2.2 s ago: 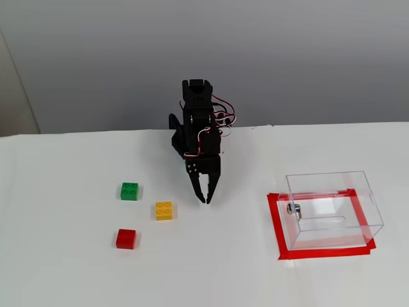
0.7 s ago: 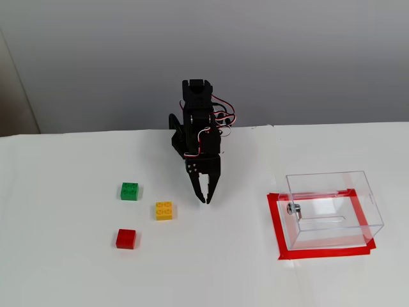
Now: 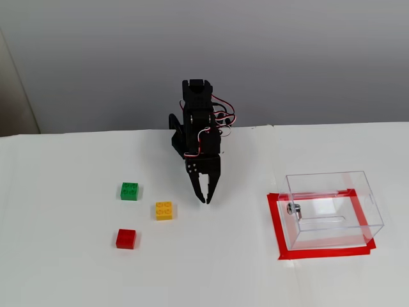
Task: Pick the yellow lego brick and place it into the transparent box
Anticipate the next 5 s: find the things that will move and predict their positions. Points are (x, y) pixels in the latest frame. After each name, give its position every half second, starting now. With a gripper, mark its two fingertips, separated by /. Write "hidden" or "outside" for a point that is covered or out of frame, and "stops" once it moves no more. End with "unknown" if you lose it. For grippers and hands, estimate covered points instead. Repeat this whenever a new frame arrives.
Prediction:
black robot gripper: (204, 203)/(208, 203) (205, 200)/(209, 200) (206, 197)/(211, 197) (202, 197)/(207, 198) (175, 206)/(179, 207) (158, 204)/(159, 203) (158, 203)/(160, 200) (156, 206)/(159, 199) (155, 208)/(159, 197) (154, 210)/(159, 196) (149, 217)/(155, 202)

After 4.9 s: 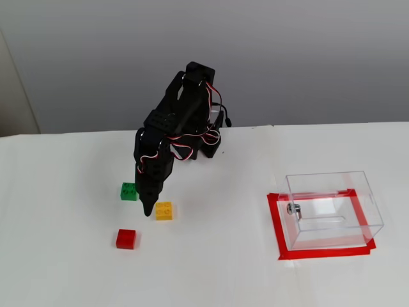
yellow lego brick: (164, 210) (164, 210) (164, 210) (164, 210) (164, 210) (165, 212) (166, 214) (182, 210) (222, 198) (262, 185) (298, 182)
black robot gripper: (148, 216)/(154, 201) (154, 224)/(160, 206) (158, 226)/(163, 206) (160, 224)/(164, 204) (158, 223)/(164, 203) (158, 224)/(163, 205) (158, 225)/(163, 207) (173, 221)/(181, 205) (213, 208)/(225, 195) (253, 196)/(270, 185) (289, 193)/(309, 184)

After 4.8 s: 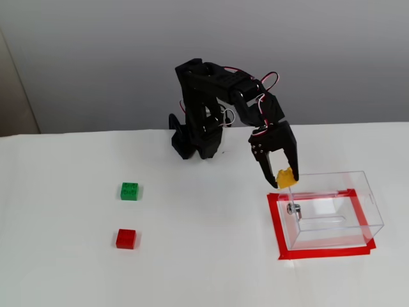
yellow lego brick: (286, 178) (316, 189) (337, 194) (337, 221) (339, 221) stops
black robot gripper: (277, 188)/(297, 180) (308, 201)/(328, 191) (330, 206)/(350, 195) (329, 206)/(351, 194) (323, 210)/(347, 198) (267, 207)/(292, 201) (239, 203)/(258, 200) (221, 199)/(232, 198) (207, 196)/(211, 197) (206, 199)/(210, 199) (205, 201)/(209, 202)

